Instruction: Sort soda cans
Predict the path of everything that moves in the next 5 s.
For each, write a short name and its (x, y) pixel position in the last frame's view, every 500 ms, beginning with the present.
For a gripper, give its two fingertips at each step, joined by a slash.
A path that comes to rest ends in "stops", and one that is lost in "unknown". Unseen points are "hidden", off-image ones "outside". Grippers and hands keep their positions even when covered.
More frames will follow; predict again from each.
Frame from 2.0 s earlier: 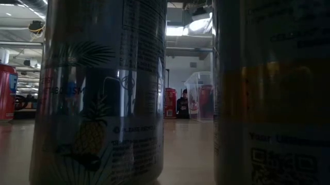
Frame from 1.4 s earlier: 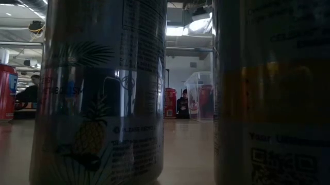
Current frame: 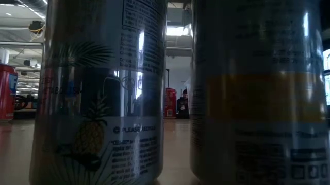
white Celsius can with yellow band: (259, 75) (230, 67) (238, 67) (260, 71) (281, 75) (280, 75) (280, 75) (257, 75) (260, 63) (262, 59) (263, 59)

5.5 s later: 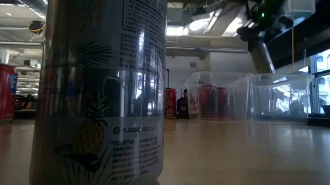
white Celsius can with yellow band: (263, 59) (260, 76) (257, 90) (253, 99) (251, 100) stops
right gripper: (250, 50)/(264, 43) (248, 67)/(263, 61) (245, 75)/(266, 73) (240, 72)/(265, 75) (234, 63)/(252, 68) (228, 54)/(239, 61) (225, 31)/(246, 41) (223, 9)/(255, 23) outside outside outside

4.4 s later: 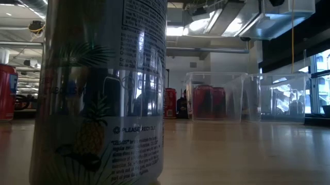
white Celsius can with pineapple print: (101, 82) (101, 82) (108, 81) (118, 80) (176, 72) (210, 69) (209, 75) (211, 79) (211, 79) (209, 79) (207, 79)
red soda can: (2, 93) (2, 93) (2, 93) (2, 93) (6, 92) (9, 91) (10, 91) (12, 92) (15, 93) stops
left gripper: outside outside outside outside outside (216, 15)/(202, 36) (215, 13)/(201, 36) (191, 11)/(183, 36) (162, 25)/(160, 47) (175, 49)/(170, 65) (186, 52)/(179, 66)
right gripper: outside outside outside outside outside (232, 6)/(244, 0) (233, 8)/(242, 0) (234, 25)/(243, 12) (233, 53)/(239, 33) (223, 58)/(225, 38) (214, 58)/(207, 40)

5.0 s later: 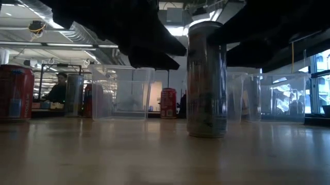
white Celsius can with pineapple print: (207, 79) (211, 79) (210, 79) (229, 45) (249, 10) (252, 38) (256, 65) (259, 92) (259, 96) stops
left gripper: (186, 52)/(179, 66) (193, 66)/(184, 80) (191, 68)/(183, 81) (172, 51)/(168, 66) (154, 35)/(152, 52) (154, 35)/(152, 52) (154, 35)/(152, 52) (154, 35)/(152, 52) (154, 35)/(152, 52) (146, 26)/(143, 43) (133, 10)/(129, 29)
right gripper: (214, 58)/(207, 40) (202, 55)/(191, 39) (200, 53)/(188, 38) outside outside outside outside (250, 76)/(265, 77) (247, 75)/(270, 77) (238, 61)/(258, 66) (224, 39)/(236, 47)

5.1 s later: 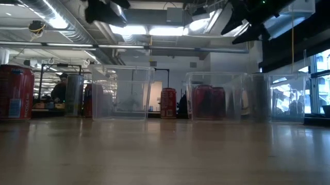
white Celsius can with yellow band: (74, 96) (74, 96) (74, 96) (74, 96) (74, 96) (74, 96) (75, 96) (74, 93) (74, 79) (75, 60) (78, 43)
left gripper: (130, 7)/(126, 26) (104, 33)/(109, 43) (77, 59)/(91, 61) (74, 65)/(88, 69) (71, 71)/(85, 77) (70, 75)/(83, 82) (71, 75)/(84, 83) (71, 72)/(84, 80) (70, 59)/(82, 65) (71, 38)/(82, 43) (67, 20)/(76, 24)
right gripper: (221, 34)/(232, 43) (213, 37)/(223, 47) (205, 40)/(213, 50) (204, 41)/(212, 52) (203, 43)/(211, 54) (202, 44)/(211, 54) (202, 44)/(211, 54) (202, 44)/(211, 54) (202, 44)/(211, 54) (207, 38)/(213, 50) (226, 15)/(223, 35)

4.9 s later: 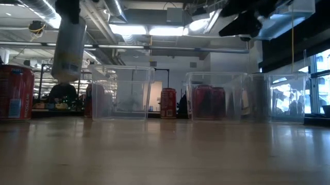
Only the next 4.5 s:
white Celsius can with yellow band: (69, 48) (112, 21) (169, 68) (192, 71) (197, 51) (205, 55) (212, 60) (200, 65) (183, 71) (166, 76)
left gripper: (67, 20)/(76, 24) outside (140, 28)/(158, 20) (159, 31)/(178, 21) (159, 11)/(182, 0) (166, 14)/(190, 2) (174, 17)/(197, 4) (169, 23)/(188, 12) (162, 29)/(175, 22) (155, 36)/(162, 32)
right gripper: (220, 15)/(219, 34) (247, 14)/(241, 40) (248, 26)/(247, 48) (235, 32)/(235, 55) (231, 42)/(226, 63) (233, 58)/(226, 74) (234, 74)/(227, 85) (232, 75)/(227, 84) (228, 73)/(227, 79) (224, 71)/(227, 75)

